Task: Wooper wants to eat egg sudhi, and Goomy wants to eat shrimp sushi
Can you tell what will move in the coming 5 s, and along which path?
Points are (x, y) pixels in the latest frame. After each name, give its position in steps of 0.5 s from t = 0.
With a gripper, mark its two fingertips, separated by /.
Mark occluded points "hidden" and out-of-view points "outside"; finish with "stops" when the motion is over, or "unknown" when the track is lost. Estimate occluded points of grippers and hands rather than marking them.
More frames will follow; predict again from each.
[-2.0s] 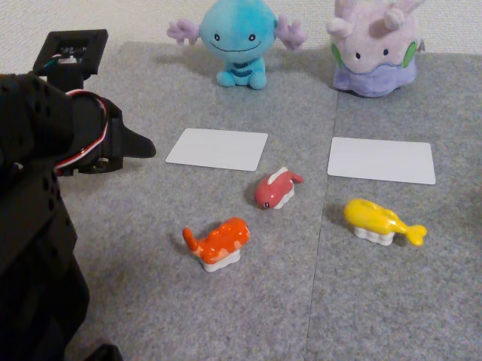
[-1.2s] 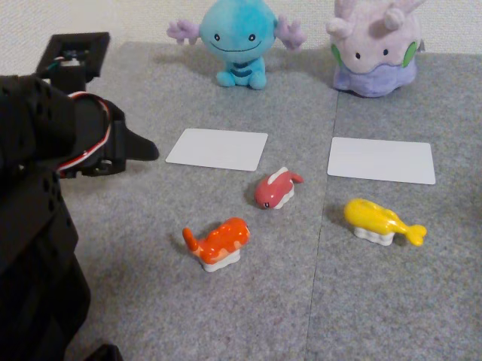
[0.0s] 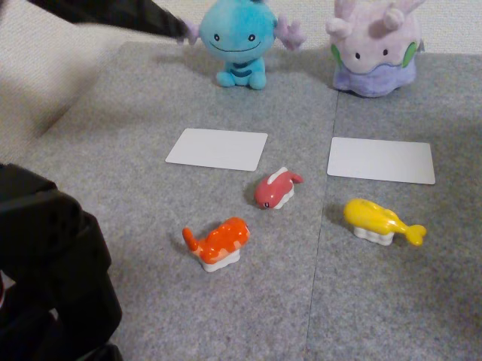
yellow egg sushi figure: (380, 222) (380, 222) (380, 222) (380, 222) (380, 222) (380, 222) (380, 222) (380, 226) (380, 228) (358, 215) (297, 118)
gripper: (195, 42)/(241, 20) (281, 118)/(328, 94) (307, 178)/(340, 159) (348, 221)/(375, 202) (355, 233)/(381, 214) (371, 236)/(396, 216) (364, 228)/(381, 214) (358, 237)/(375, 224) (352, 249)/(369, 236) (347, 235)/(353, 231) (279, 115)/(286, 112)

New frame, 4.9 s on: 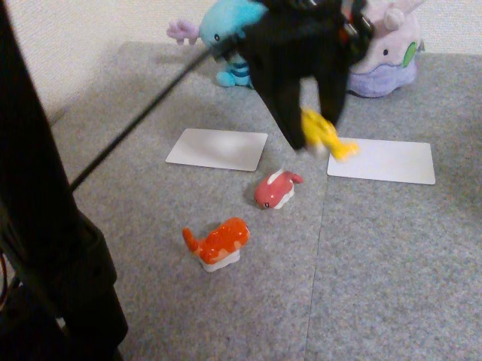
yellow egg sushi figure: (322, 133) (200, 58) (208, 91) (214, 116) (218, 136) (219, 141) stops
gripper: (300, 140)/(307, 137) (194, 71)/(201, 68) (201, 89)/(208, 88) (213, 136)/(219, 135) (215, 146)/(226, 145) (211, 148)/(244, 146) (162, 50)/(207, 43) (145, 115)/(193, 109) (191, 157)/(238, 157) (192, 213)/(238, 214) (191, 269)/(236, 272)

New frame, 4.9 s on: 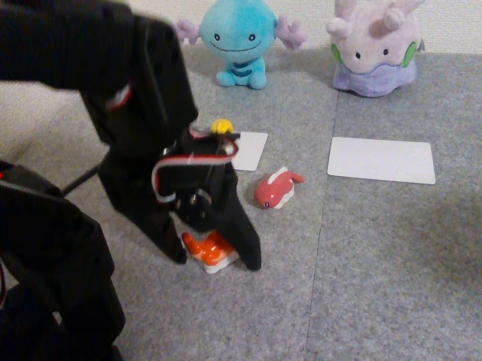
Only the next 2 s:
orange shrimp sushi figure: (217, 245) (216, 245) (211, 244) (216, 219) (219, 204)
gripper: (190, 264)/(236, 268) (197, 263)/(232, 266) (201, 258)/(221, 260) (202, 256)/(212, 257) (239, 153)/(249, 152)

